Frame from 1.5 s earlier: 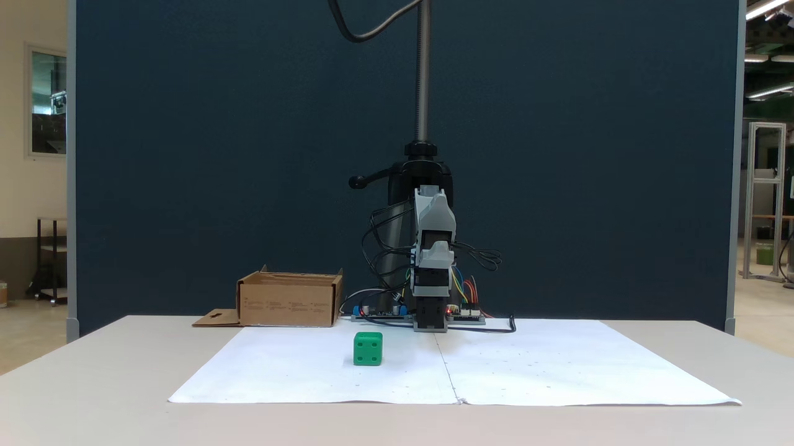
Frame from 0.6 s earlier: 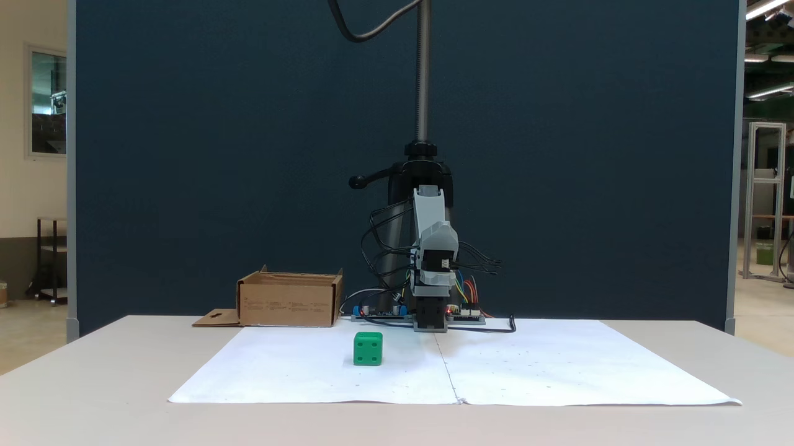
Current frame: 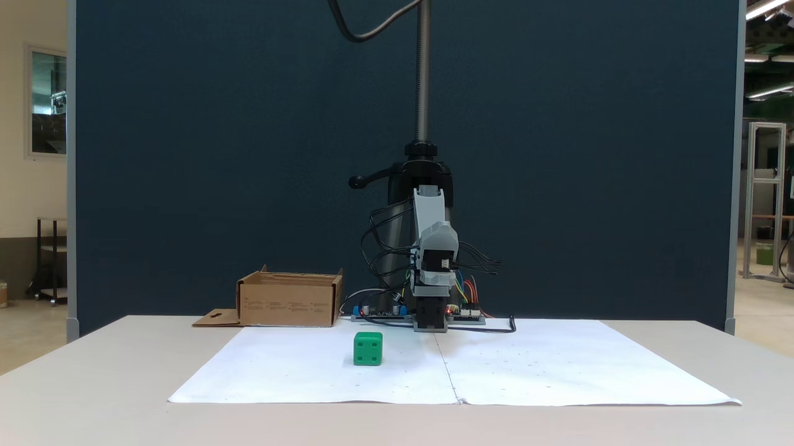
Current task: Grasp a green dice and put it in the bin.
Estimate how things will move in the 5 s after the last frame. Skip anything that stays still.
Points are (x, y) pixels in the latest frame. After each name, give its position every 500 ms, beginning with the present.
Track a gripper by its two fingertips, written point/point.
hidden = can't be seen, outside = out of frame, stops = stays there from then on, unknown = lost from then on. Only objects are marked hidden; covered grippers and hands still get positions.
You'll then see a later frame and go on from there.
gripper: (441, 175)/(445, 207) (442, 175)/(447, 207) (442, 196)/(445, 235) (433, 191)/(435, 234) (430, 199)/(432, 236) (373, 194)/(380, 228) (303, 219)/(326, 247) (278, 255)/(317, 275) (295, 267)/(335, 286) (296, 283)/(336, 300) (292, 306)/(333, 322)

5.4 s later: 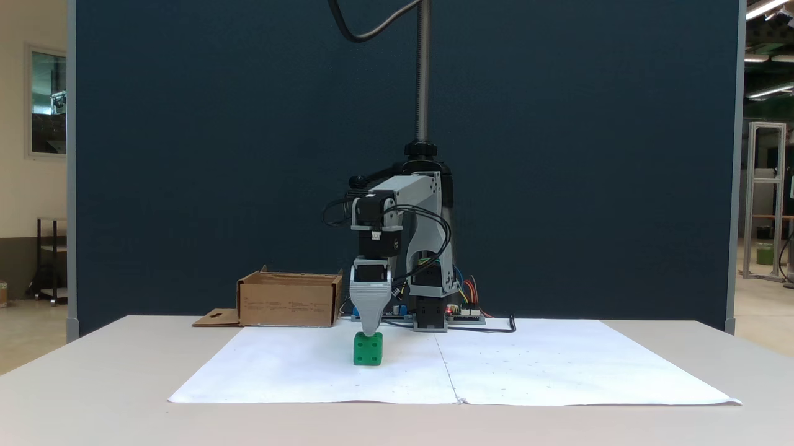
green dice: (367, 348) (367, 348) (367, 348) (367, 348) (367, 348) (354, 322) (340, 295) (295, 243) (279, 262) (283, 277) hidden
gripper: (305, 317)/(344, 331) (302, 328)/(340, 343) (303, 344)/(341, 356) (302, 347)/(339, 359) (300, 351)/(337, 364) (312, 359)/(335, 367) (291, 295)/(309, 310) (234, 171)/(241, 189) (221, 216)/(226, 230) (237, 240)/(242, 251) (226, 219)/(237, 241)

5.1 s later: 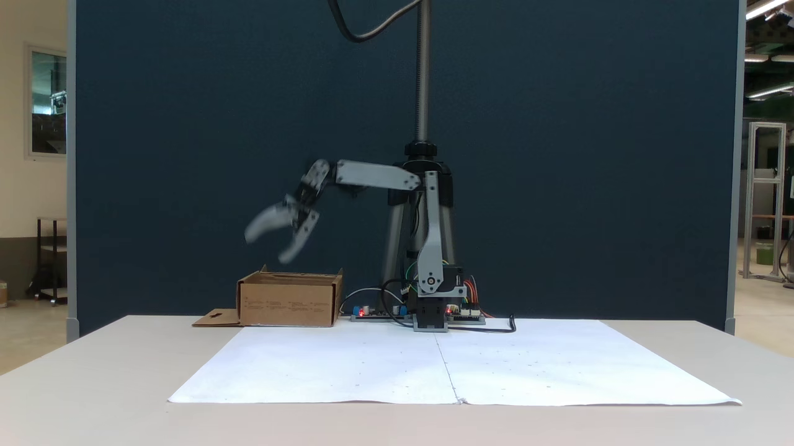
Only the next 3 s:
gripper: (222, 194)/(232, 219) (282, 86)/(283, 124) (406, 141)/(408, 185) (436, 194)/(437, 237) (445, 237)/(445, 277) (442, 212)/(444, 251) (441, 191)/(443, 227)

